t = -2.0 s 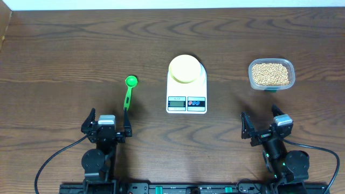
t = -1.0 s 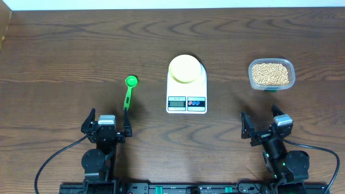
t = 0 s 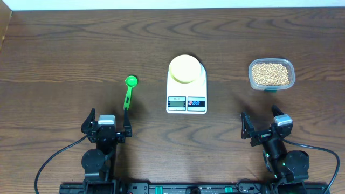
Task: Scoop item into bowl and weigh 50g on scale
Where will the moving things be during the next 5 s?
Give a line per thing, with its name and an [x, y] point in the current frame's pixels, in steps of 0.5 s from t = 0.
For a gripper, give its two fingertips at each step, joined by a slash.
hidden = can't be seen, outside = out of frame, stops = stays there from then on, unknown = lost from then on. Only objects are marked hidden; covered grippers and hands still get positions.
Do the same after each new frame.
robot's left gripper: [95, 109]/[125, 110] [95, 109]/[125, 110] [95, 109]/[125, 110] [95, 109]/[125, 110] [95, 109]/[125, 110] [97, 108]/[127, 110] [86, 103]/[121, 106] [79, 94]/[116, 95] [98, 98]/[127, 96] [104, 100]/[131, 98] [106, 102]/[132, 99]

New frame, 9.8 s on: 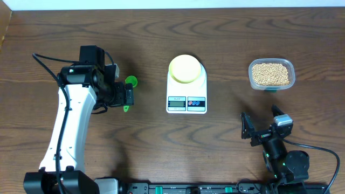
robot's left gripper: [106, 102]/[132, 99] [106, 102]/[132, 99] [106, 102]/[132, 99] [106, 102]/[132, 99] [106, 97]/[133, 94] [111, 95]/[136, 93] [115, 94]/[132, 92] [113, 91]/[135, 90] [115, 94]/[137, 92] [117, 98]/[138, 96] [117, 98]/[138, 96]

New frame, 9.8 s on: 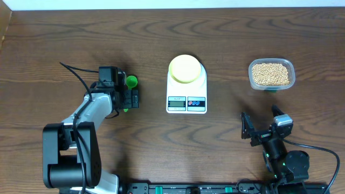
robot's left gripper: [112, 100]/[134, 99] [112, 99]/[134, 98] [113, 99]/[133, 98] [115, 98]/[131, 98] [121, 92]/[134, 91] [125, 92]/[136, 92] [125, 90]/[136, 89] [125, 86]/[136, 85] stops

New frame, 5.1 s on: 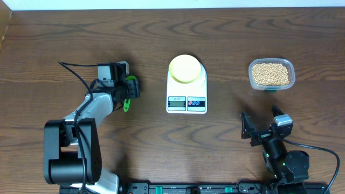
robot's left gripper: [124, 87]/[138, 86] [126, 86]/[135, 86] [128, 89]/[134, 88] [128, 89]/[134, 88] [127, 90]/[135, 90] [125, 91]/[130, 90] [124, 88]/[129, 87] [125, 88]/[129, 88] [123, 90]/[130, 89] [124, 89]/[130, 88] [124, 86]/[127, 85]

